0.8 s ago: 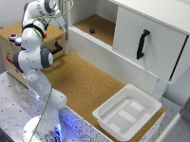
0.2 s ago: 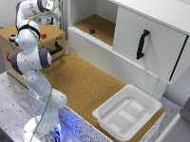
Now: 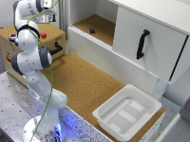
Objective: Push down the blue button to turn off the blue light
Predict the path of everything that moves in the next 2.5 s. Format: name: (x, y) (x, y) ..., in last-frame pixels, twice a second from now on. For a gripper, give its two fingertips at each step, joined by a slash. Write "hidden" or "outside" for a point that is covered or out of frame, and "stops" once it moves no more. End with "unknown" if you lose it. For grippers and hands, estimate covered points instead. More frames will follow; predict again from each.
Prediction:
gripper: (53, 18)/(43, 19) (41, 16)/(31, 21) (29, 19)/(20, 25) (22, 25)/(12, 30) (16, 30)/(13, 31) (17, 32)/(17, 32)

